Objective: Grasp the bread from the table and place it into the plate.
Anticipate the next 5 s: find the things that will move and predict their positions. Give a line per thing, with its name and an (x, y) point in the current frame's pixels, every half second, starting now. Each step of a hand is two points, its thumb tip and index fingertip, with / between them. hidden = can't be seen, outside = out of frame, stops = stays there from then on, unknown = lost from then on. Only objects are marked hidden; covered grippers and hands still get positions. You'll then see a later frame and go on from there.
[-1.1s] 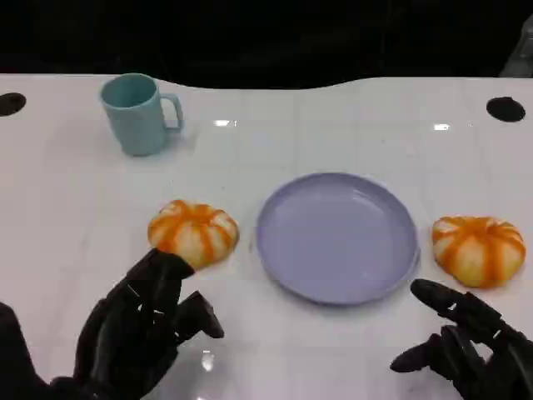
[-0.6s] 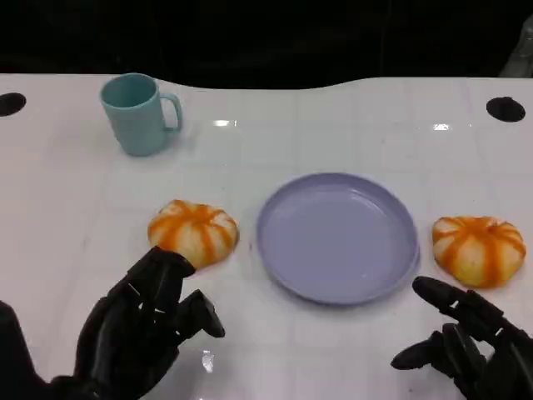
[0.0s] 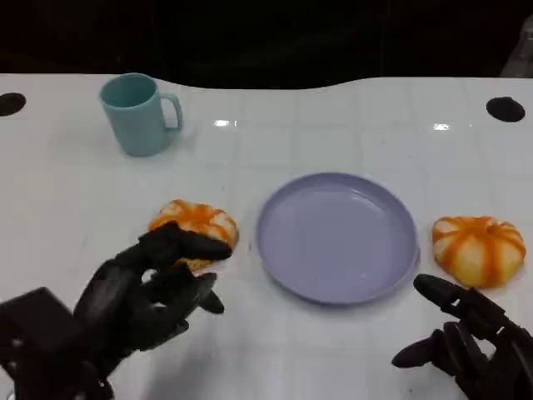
orange-striped bread roll: (193, 235) (193, 235) (193, 235) (193, 235) (193, 235) (194, 225) (206, 191) (232, 180) (300, 186) (316, 204) (324, 220)
left black robot hand: (222, 311)/(231, 252) (217, 284)/(227, 196) (204, 268)/(227, 176) (199, 264)/(221, 190) (194, 262)/(216, 210) (193, 249)/(214, 208) (207, 216)/(218, 176) (228, 207)/(242, 164) (286, 217)/(313, 170) (303, 231)/(331, 190) (316, 234)/(345, 197)

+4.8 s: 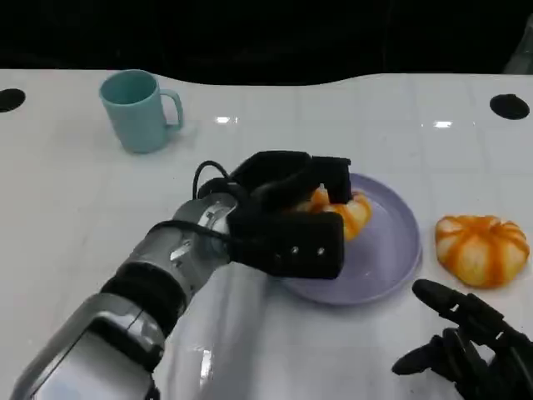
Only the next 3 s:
orange-striped bread roll: (326, 214) (321, 230) (315, 245) (312, 252) stops
left black robot hand: (313, 239)/(342, 202) (321, 227)/(349, 191) (329, 215)/(355, 180) (303, 220)/(326, 171) (260, 262)/(258, 201) (243, 316)/(218, 253) (238, 340)/(210, 278)

